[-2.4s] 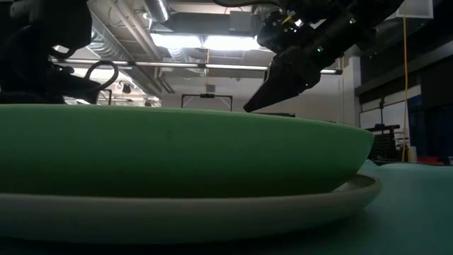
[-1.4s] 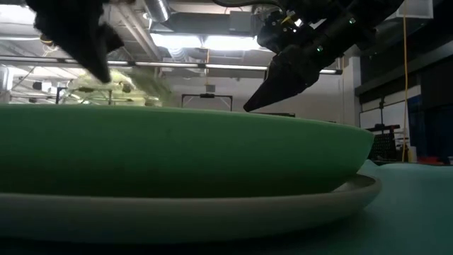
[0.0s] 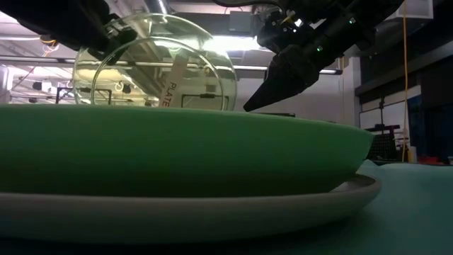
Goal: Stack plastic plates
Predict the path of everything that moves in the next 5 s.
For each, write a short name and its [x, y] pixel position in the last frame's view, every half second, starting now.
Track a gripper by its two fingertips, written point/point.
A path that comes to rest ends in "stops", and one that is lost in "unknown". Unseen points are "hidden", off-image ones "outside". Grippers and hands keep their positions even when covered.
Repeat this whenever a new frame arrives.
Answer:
opaque green plate: [173, 152] [167, 153] stops
robot's left gripper: [104, 45]/[104, 45] [112, 53]/[97, 44] [121, 53]/[103, 43] [149, 64]/[140, 59] [138, 70]/[131, 65] [138, 71]/[132, 67] [139, 73]/[133, 68] stops
robot's right gripper: [246, 108]/[246, 108] [246, 108]/[246, 108] [246, 108]/[246, 108] [250, 112]/[252, 110] [275, 132]/[277, 128] [287, 145]/[291, 141] [292, 157]/[295, 152] [289, 156]/[292, 151] [294, 157]/[298, 152] [304, 164]/[310, 160] [307, 166]/[308, 165]

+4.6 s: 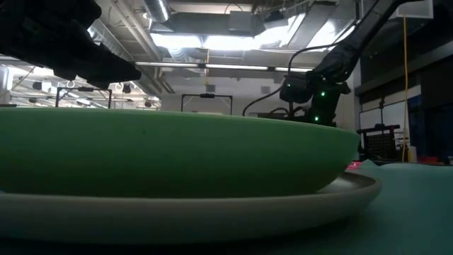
translucent pink plate: [322, 166] [322, 166] hidden hidden hidden [231, 118] [202, 88] [180, 64] [163, 76] [158, 93] hidden
robot's right gripper: [305, 167]/[311, 162] [307, 165]/[308, 165] [295, 156]/[295, 156] [284, 146]/[284, 146] [269, 136]/[269, 136] [247, 110]/[247, 109] [247, 68]/[247, 68] [237, 40]/[237, 40] [221, 64]/[221, 64] [223, 73]/[218, 74] [228, 57]/[217, 60]

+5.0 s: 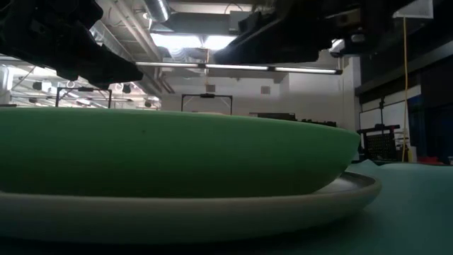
translucent blue plate: hidden hidden hidden hidden hidden hidden hidden hidden hidden [157, 98] [159, 110]
robot's left gripper: [142, 74]/[137, 70] [142, 74]/[136, 70] [142, 75]/[137, 71] [142, 75]/[137, 71] [142, 76]/[137, 72] [142, 78]/[137, 74] [141, 78]/[137, 74] [138, 77]/[133, 73] [141, 55]/[135, 48] [143, 46]/[138, 39] [143, 47]/[137, 39]
robot's right gripper: [228, 57]/[217, 60] [249, 96]/[247, 90] [246, 125]/[246, 122] [241, 155]/[243, 150] [232, 164]/[233, 159] [234, 163]/[234, 163] [229, 157]/[229, 157] [210, 132]/[210, 131] [202, 120]/[202, 120] [203, 99]/[203, 99] [219, 113]/[219, 113]

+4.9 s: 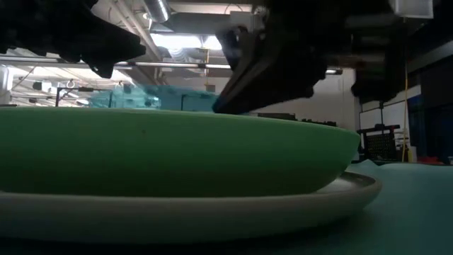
robot's left gripper: [144, 48]/[139, 40] [142, 46]/[137, 39] [156, 62]/[153, 54] [164, 98]/[166, 98] [144, 117]/[149, 121] [132, 142]/[137, 146] [138, 154]/[142, 159] [136, 157]/[139, 161] [138, 160]/[138, 160] [146, 149]/[146, 149] [166, 116]/[165, 116]
robot's right gripper: [219, 109]/[219, 109] [241, 109]/[226, 107] [287, 63]/[268, 66] [307, 109]/[299, 108] [291, 106]/[290, 103] [280, 108]/[280, 107] [277, 128]/[276, 125] stops

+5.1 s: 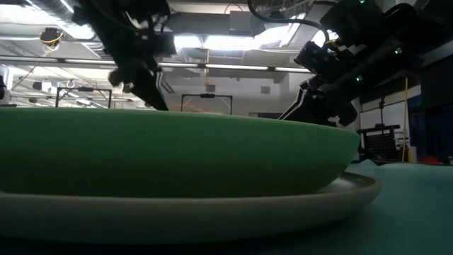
translucent orange plate: [180, 130] [186, 79] [163, 69] [159, 83] [160, 96] hidden hidden hidden hidden hidden hidden
robot's left gripper: [167, 112]/[167, 112] [165, 51]/[164, 51] [105, 18]/[104, 17] [103, 60]/[102, 59] [105, 63]/[81, 52] [111, 11]/outside [155, 30]/[144, 23] [163, 55]/[158, 54] [162, 52]/[159, 49] [136, 67]/[134, 65] [125, 57]/[124, 56]
robot's right gripper: [276, 128]/[276, 126] [278, 129]/[276, 128] [284, 125]/[281, 125] [283, 123]/[280, 122] [283, 123]/[280, 122] [286, 126]/[282, 125] [282, 119]/[278, 119] [265, 91]/[264, 90] [279, 87]/[277, 88] [298, 108]/[296, 109] [329, 88]/[328, 88]

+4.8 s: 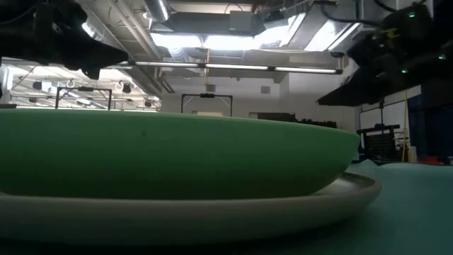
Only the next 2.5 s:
robot's right gripper: [318, 101]/[318, 102] [343, 76]/[343, 77] [350, 79]/[350, 79] stops

